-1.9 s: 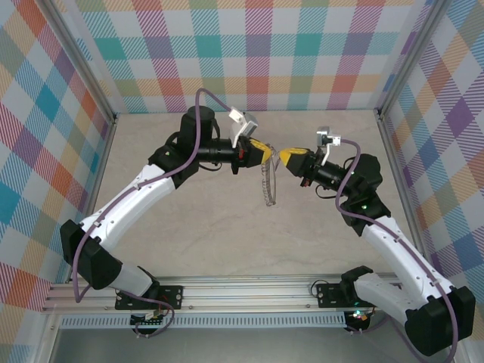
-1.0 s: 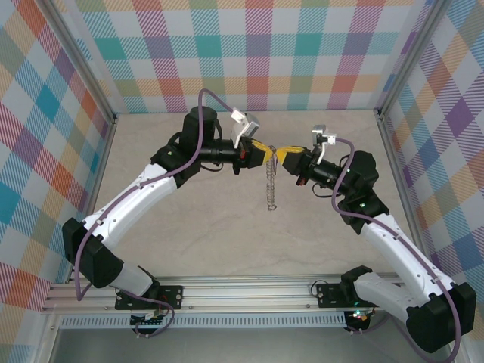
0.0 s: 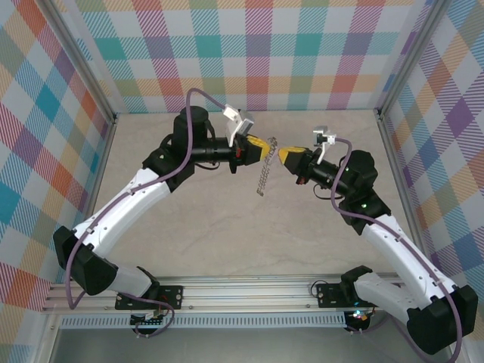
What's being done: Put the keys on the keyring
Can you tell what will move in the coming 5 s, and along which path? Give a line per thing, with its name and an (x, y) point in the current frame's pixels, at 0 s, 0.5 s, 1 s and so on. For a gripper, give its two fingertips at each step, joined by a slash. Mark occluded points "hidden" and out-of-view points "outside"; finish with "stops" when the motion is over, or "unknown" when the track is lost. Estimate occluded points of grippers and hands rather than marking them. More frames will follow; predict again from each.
large metal keyring with small rings: (266, 166) (268, 171) (270, 176) (270, 176) (270, 173) (268, 170) (267, 175) (267, 175) (268, 175) (269, 176) (267, 171)

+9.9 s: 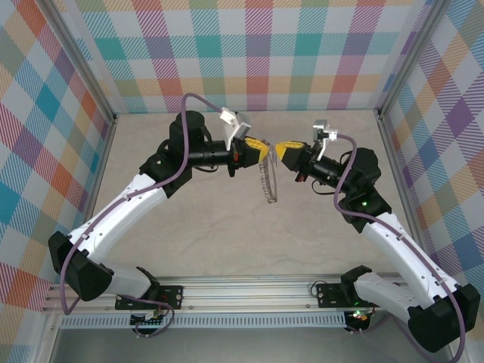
large metal keyring with small rings: (268, 171) (268, 171) (268, 171) (268, 170) (268, 166) (268, 166) (267, 165) (272, 165) (271, 165) (273, 162) (271, 160)
robot's left gripper: (268, 150)/(268, 151) (267, 146)/(267, 146) (268, 145)/(268, 145) (268, 144)/(268, 144) (268, 142)/(268, 142) (270, 143)/(270, 143) (272, 141)/(272, 141) (273, 139)/(273, 139) (274, 139)/(274, 139) (274, 138)/(274, 138) (267, 135)/(271, 139)
robot's right gripper: (278, 145)/(278, 145) (275, 147)/(275, 147) (275, 149)/(275, 149) (273, 150)/(273, 150) (287, 155)/(289, 149) (280, 143)/(283, 139) (280, 140)/(282, 135) (277, 141)/(278, 138) (276, 142)/(276, 140) (276, 142)/(276, 141) (275, 144)/(275, 144)

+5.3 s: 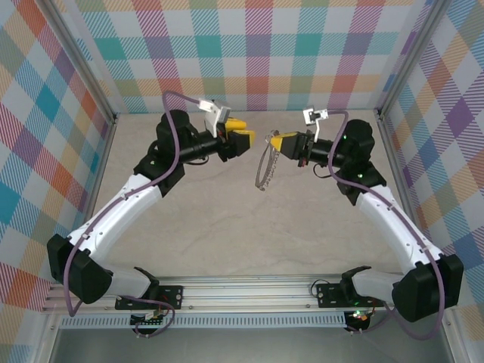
large metal keyring with small rings: (267, 160) (263, 161) (259, 162) (255, 163) (254, 163) (254, 163) (255, 163) (254, 166) (256, 163) (257, 160) (256, 159)
key with purple tag: (275, 152) (270, 152) (264, 153) (259, 153) (258, 153) (258, 153) (259, 153) (257, 153) (257, 152) (259, 150) (259, 148)
robot's left gripper: (245, 125)/(254, 133) (244, 118)/(252, 129) (248, 131)/(250, 135) (252, 135)/(254, 138) (252, 138)/(253, 140) (253, 139)/(254, 141) (254, 140)/(255, 141) (257, 143)/(257, 143) (259, 144)/(259, 144) (257, 138)/(257, 138) (259, 137)/(259, 137)
robot's right gripper: (273, 140)/(273, 140) (264, 141)/(264, 141) (260, 145)/(260, 145) (259, 143)/(259, 143) (258, 143)/(258, 143) (258, 142)/(258, 142) (258, 142)/(258, 142) (258, 142)/(258, 142) (264, 145)/(264, 144) (268, 150)/(268, 148) (268, 144)/(269, 140)

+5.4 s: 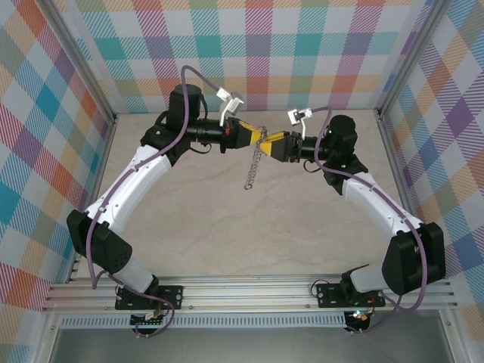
large metal keyring with small rings: (256, 158) (255, 152) (247, 149) (252, 150) (255, 152) (258, 154) stops
robot's right gripper: (261, 146)/(262, 142) (261, 147)/(261, 147) (256, 150)/(256, 150) (261, 161)/(262, 158) (270, 147)/(272, 143) (276, 137)/(279, 133) (267, 129)/(269, 127) (263, 129)/(264, 128) stops

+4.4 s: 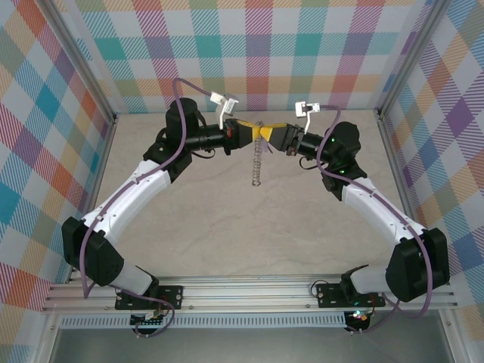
robot's left gripper: (260, 130)/(260, 131) (259, 130)/(260, 131) (244, 110)/(252, 119) (254, 122)/(257, 126) (256, 123)/(258, 127) (258, 126)/(259, 128) (259, 127)/(259, 127) (260, 126)/(260, 126) (259, 127)/(259, 127) (263, 132)/(263, 132) (264, 131)/(264, 131)
robot's right gripper: (262, 130)/(262, 129) (262, 130)/(262, 130) (267, 122)/(267, 122) (263, 127)/(263, 127) (263, 128)/(263, 128) (263, 126)/(263, 126) (263, 126)/(263, 126) (268, 128)/(268, 127) (273, 134)/(273, 132) stops

